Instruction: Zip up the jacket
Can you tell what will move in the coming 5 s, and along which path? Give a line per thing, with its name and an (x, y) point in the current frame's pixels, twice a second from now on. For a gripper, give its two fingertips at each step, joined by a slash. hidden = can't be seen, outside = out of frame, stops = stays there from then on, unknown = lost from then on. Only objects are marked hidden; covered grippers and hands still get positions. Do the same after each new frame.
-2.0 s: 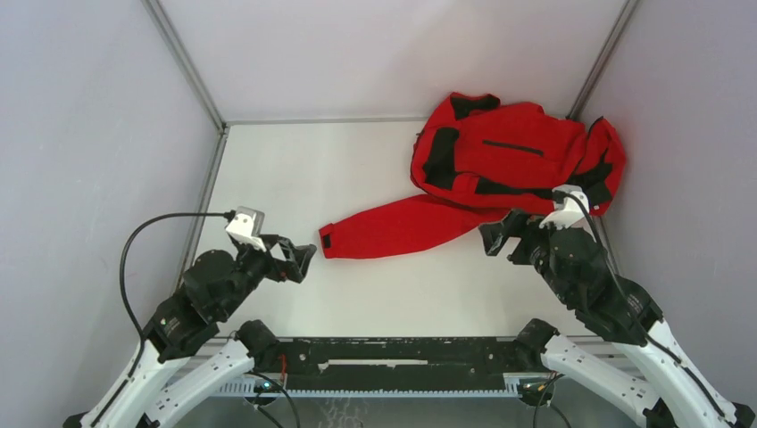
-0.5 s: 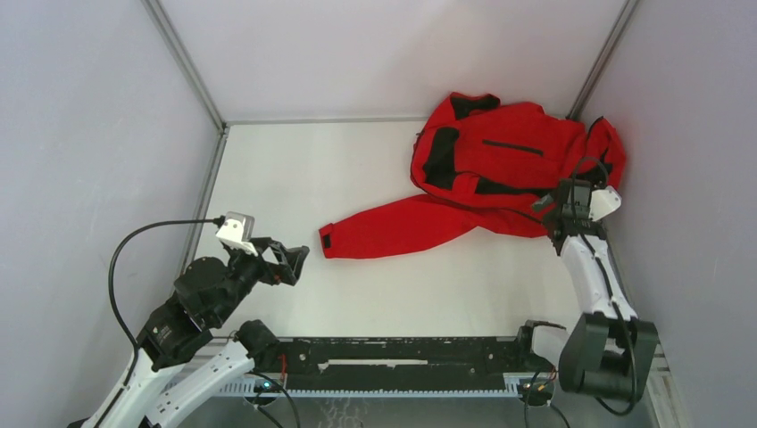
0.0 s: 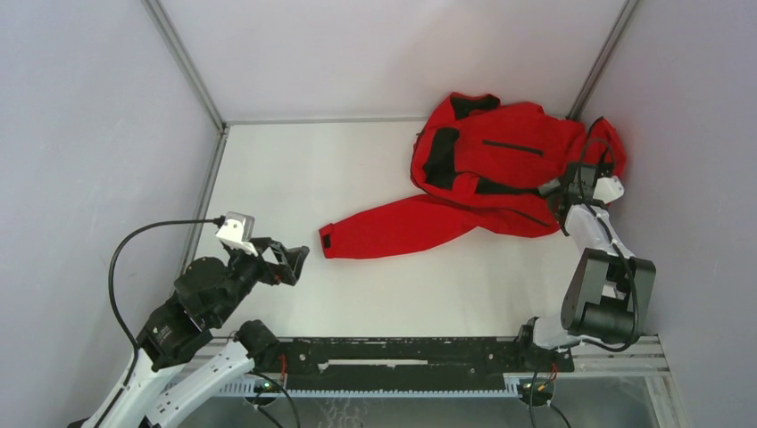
red jacket with black lining: (491, 175) (490, 175) (482, 176) (452, 181) (436, 201) (433, 216) (433, 216) (431, 216) (425, 213) (400, 206) (380, 212)
robot's right gripper: (550, 195)/(566, 222) (549, 194)/(559, 212) (514, 186)/(514, 186) (445, 199)/(445, 199) (463, 288)/(463, 288) (501, 227)/(529, 240) (523, 183)/(554, 201) (509, 181)/(537, 197) (499, 180)/(501, 181) (417, 171)/(417, 171) (401, 140)/(401, 140)

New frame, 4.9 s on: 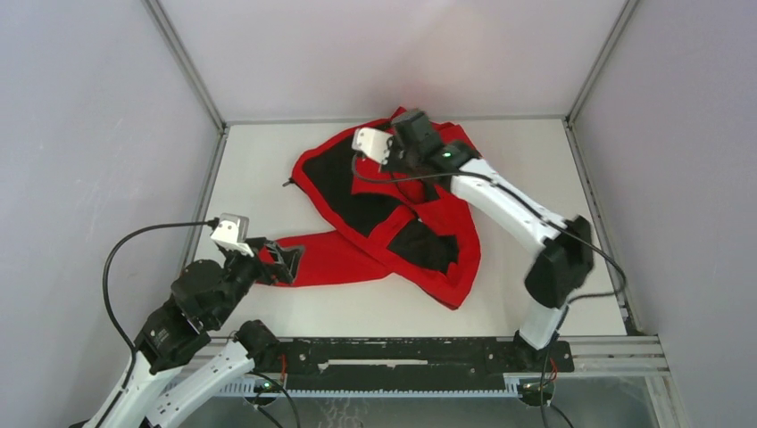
red jacket with black lining: (383, 210) (369, 215) (366, 219) (369, 222) (369, 222) (370, 222) (370, 222) (362, 221) (353, 219) stops
robot's left gripper: (268, 238)/(302, 244) (274, 232)/(308, 243) (308, 208)/(330, 245) (364, 218)/(377, 259) (393, 223)/(402, 253) (406, 238)/(406, 238) (399, 220)/(399, 220) (356, 169)/(356, 169) (330, 158)/(330, 158) (324, 156)/(324, 156) (320, 155)/(320, 155)
robot's right gripper: (399, 157)/(399, 157) (400, 133)/(400, 133) (399, 212)/(399, 212) (398, 223)/(398, 223) (398, 228)/(398, 228) (404, 231)/(404, 231) (420, 233)/(422, 217) (452, 234)/(464, 222) (430, 298)/(443, 291) (399, 314)/(416, 302) (405, 316)/(421, 304)

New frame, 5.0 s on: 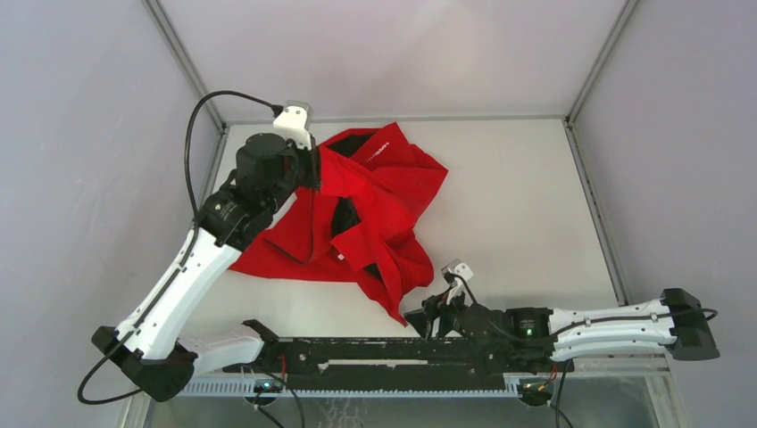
red jacket with black lining: (350, 216) (350, 216) (350, 216) (356, 206) (355, 204) (326, 237) (346, 233) (360, 223) (357, 199) stops
robot's left gripper: (320, 155)/(320, 155) (319, 156)/(319, 156) (319, 157)/(319, 157) (299, 144)/(299, 144) (199, 120)/(199, 120) (174, 115)/(174, 115) (284, 136)/(284, 136) (287, 103)/(287, 103) (301, 107)/(324, 106) (276, 141)/(303, 136) (279, 204)/(305, 203)
robot's right gripper: (406, 315)/(422, 303) (391, 328)/(406, 310) (387, 311)/(391, 306) (436, 222)/(436, 222) (482, 137)/(482, 137) (472, 128)/(472, 128) (465, 135)/(465, 135) (424, 97)/(424, 97) (398, 123)/(420, 126) (440, 156)/(463, 157) (444, 234)/(465, 235)

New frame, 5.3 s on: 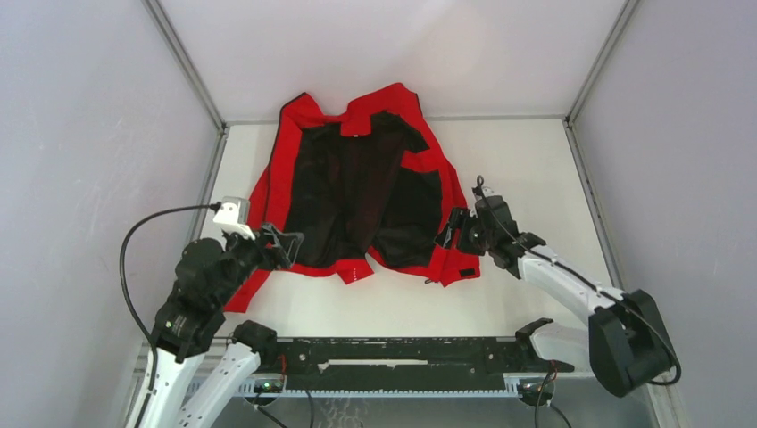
red jacket with black lining: (355, 199) (356, 198) (358, 197) (377, 203) (381, 207) (381, 208) (381, 208) (381, 209) (382, 211) (386, 218) (386, 221)
robot's left gripper: (277, 230)/(302, 233) (284, 240)/(308, 245) stops
robot's right gripper: (436, 239)/(457, 243) (436, 238)/(444, 240) (473, 214)/(473, 214) (506, 188)/(506, 188) (436, 216)/(445, 211) (428, 224)/(452, 216) (439, 256)/(460, 255) (444, 261)/(444, 261) (458, 266)/(458, 266) (473, 238)/(473, 238) (453, 279)/(467, 278)

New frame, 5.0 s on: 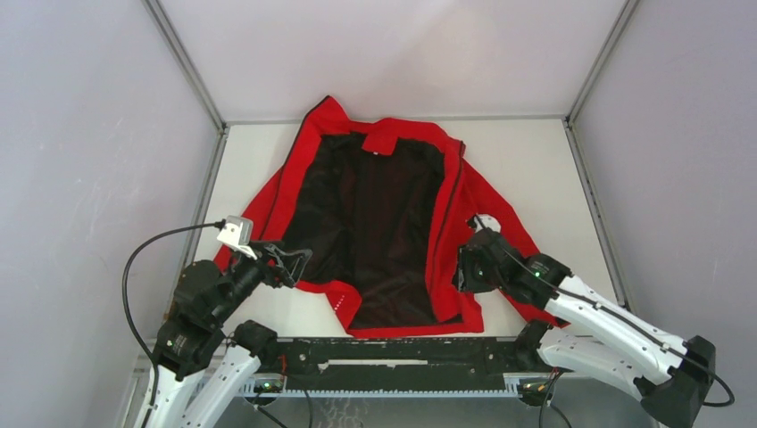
robot's left gripper: (286, 241)/(310, 249) (286, 241)/(310, 249) (286, 241)/(311, 249) (286, 241)/(311, 249) (288, 241)/(314, 244) (274, 240)/(299, 231) (262, 247)/(285, 233) (271, 253)/(292, 238) (289, 245)/(292, 243) (288, 232)/(288, 232) (278, 218)/(278, 218)
robot's right gripper: (455, 280)/(467, 279) (460, 239)/(480, 241) (453, 224)/(474, 229) (466, 209)/(466, 209) (492, 169)/(501, 175) (487, 152)/(508, 161) (457, 210)/(482, 210) (454, 224)/(478, 221) (449, 228)/(473, 224) (444, 237)/(468, 232) (418, 276)/(438, 268)

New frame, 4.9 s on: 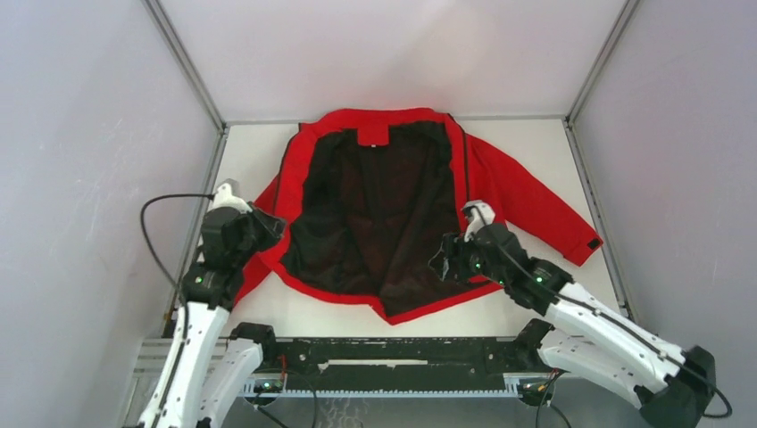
robot's left gripper: (284, 221)/(284, 221) (299, 230)/(299, 230) (379, 256)/(379, 256) (427, 272)/(444, 278) (400, 278)/(420, 284) (398, 291)/(414, 294) (396, 279)/(410, 278) (356, 262)/(371, 260) (332, 264)/(349, 261) (350, 272)/(366, 273) (354, 278)/(371, 280)
robot's right gripper: (430, 263)/(452, 256) (403, 283)/(423, 275) (430, 270)/(451, 264) (456, 265)/(480, 263) (461, 259)/(487, 259) (462, 258)/(487, 261) (460, 254)/(486, 258) (454, 251)/(478, 255) (442, 257)/(463, 259) (447, 256)/(447, 256) (441, 263)/(441, 263)

